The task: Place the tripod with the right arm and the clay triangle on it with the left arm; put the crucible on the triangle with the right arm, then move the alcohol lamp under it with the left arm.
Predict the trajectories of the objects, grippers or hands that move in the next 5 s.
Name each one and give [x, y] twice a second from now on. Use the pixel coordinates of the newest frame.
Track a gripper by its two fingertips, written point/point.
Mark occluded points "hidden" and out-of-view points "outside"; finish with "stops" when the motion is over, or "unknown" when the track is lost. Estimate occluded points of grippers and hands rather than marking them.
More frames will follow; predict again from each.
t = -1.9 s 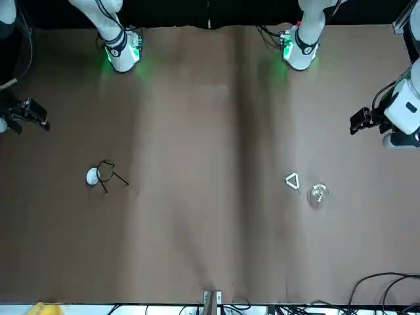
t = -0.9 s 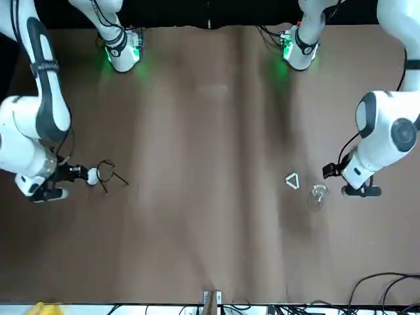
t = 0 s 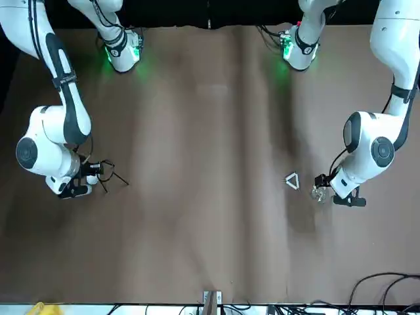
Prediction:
black wire tripod: [111, 176] [112, 176] [121, 175] [156, 163] [195, 157] [212, 157] [218, 154] stops
left gripper: [102, 174]/[102, 166] [102, 172]/[103, 168] [111, 171]/[111, 167] [150, 159]/[151, 156] [194, 153]/[195, 150] [213, 152]/[214, 148] [220, 148]/[222, 145] [221, 149]/[223, 146] [221, 153]/[224, 147] [199, 163]/[202, 156] [158, 170]/[160, 163]
right gripper: [315, 182]/[317, 188] [313, 182]/[315, 188] [312, 183]/[314, 189] [297, 179]/[299, 186] [295, 179]/[297, 186] [296, 176]/[298, 182] [293, 173]/[295, 178] [290, 177]/[292, 182] stops

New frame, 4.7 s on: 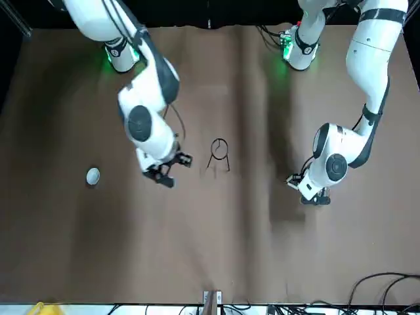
white clay triangle: [293, 181] [293, 181] [293, 181] [294, 184] [294, 182] [267, 163] [230, 143] hidden hidden hidden hidden
left gripper: [189, 167]/[192, 159] [141, 171]/[143, 164] [85, 166]/[86, 159] [53, 154]/[54, 148] [62, 142]/[63, 136] [67, 138]/[68, 132] [69, 136]/[70, 130] [71, 135]/[72, 129] [75, 137]/[76, 132] [78, 149]/[78, 145] [74, 150]/[75, 146]
right gripper: [291, 179]/[292, 183] [291, 178]/[292, 182] [290, 178]/[291, 182] [291, 181]/[293, 185] [292, 177]/[293, 181] [265, 157]/[267, 161] [226, 136]/[227, 140] [219, 135]/[220, 138] [218, 140]/[220, 144] [218, 144]/[219, 147] [218, 144]/[219, 147]

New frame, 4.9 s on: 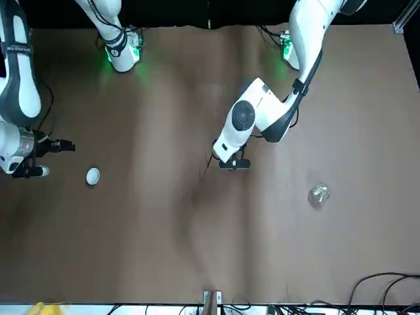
white crucible: [93, 176] [93, 176] [93, 176] [93, 176] [93, 176] [93, 176] [93, 177] [101, 175] [136, 162] [171, 148] [211, 141]
left gripper: [74, 150]/[75, 146] [74, 148]/[74, 145] [79, 158]/[79, 155] [86, 168]/[86, 166] [89, 175]/[89, 172] [90, 179]/[90, 176] [91, 179]/[90, 176] [98, 176]/[97, 174] [133, 162]/[132, 159] [167, 147]/[166, 145] [207, 139]/[207, 136]
right gripper: [218, 144]/[219, 147] [217, 142]/[219, 148] [218, 143]/[220, 149] [230, 148]/[233, 155] [288, 159]/[290, 166] [331, 164]/[333, 172] [341, 171]/[351, 184] [347, 176]/[362, 195] [341, 179]/[352, 201] [335, 181]/[341, 207] [329, 183]/[336, 209]

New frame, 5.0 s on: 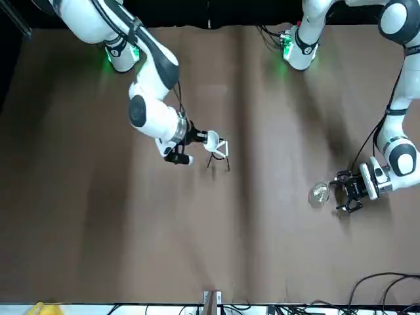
white crucible: [211, 141] [220, 142] [220, 143] [220, 146] stops
glass alcohol lamp: [319, 194] [319, 194] [319, 194] [317, 192] [313, 191] [296, 186] [271, 177] [253, 173] [241, 170] [236, 172] [235, 175]
left gripper: [207, 139]/[207, 136] [217, 139]/[217, 136] [218, 140]/[219, 138] [218, 144]/[219, 141] [220, 147]/[220, 143] [198, 154]/[198, 149] [159, 164]/[158, 158] [123, 163]/[122, 157] [88, 141]/[88, 135] [75, 109]/[76, 103] [73, 105]/[74, 98]
right gripper: [329, 183]/[336, 209] [321, 181]/[327, 206] [313, 183]/[319, 206] [310, 182]/[317, 204] [307, 181]/[312, 203] [291, 175]/[294, 197] [267, 165]/[267, 188] [249, 161]/[248, 184] [237, 158]/[236, 181] [232, 160]/[231, 183] [232, 162]/[231, 186]

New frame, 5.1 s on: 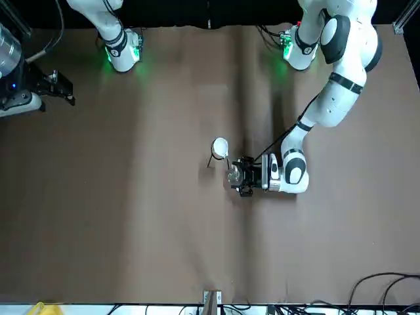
glass alcohol lamp: [236, 176] [236, 178] [236, 179] [236, 179] [236, 179] [235, 178] [234, 177] [229, 175] [224, 173] [222, 172] [220, 173]
right gripper: [232, 163]/[231, 187] [234, 165]/[234, 190] [240, 165]/[240, 190] [247, 164]/[245, 189] [248, 165]/[246, 189] [245, 167]/[243, 187] [242, 167]/[240, 185] [237, 166]/[235, 184] [230, 165]/[228, 184] [228, 164]/[225, 183] [224, 163]/[222, 183]

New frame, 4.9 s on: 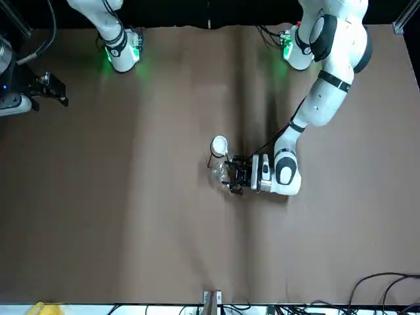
left gripper: [66, 106]/[68, 100] [66, 106]/[68, 100] [68, 106]/[69, 100] [68, 106]/[69, 100] [68, 106]/[70, 100] [69, 106]/[71, 100] [67, 106]/[68, 100] [62, 103]/[64, 97] [72, 99]/[74, 92] [114, 100]/[116, 93] [174, 125]/[177, 117]
right gripper: [224, 163]/[222, 182] [224, 162]/[222, 184] [229, 165]/[227, 190] [254, 173]/[252, 200] [280, 173]/[280, 201] [304, 166]/[312, 192] [323, 162]/[343, 175] [336, 145]/[337, 150] [338, 133]/[340, 140] stops

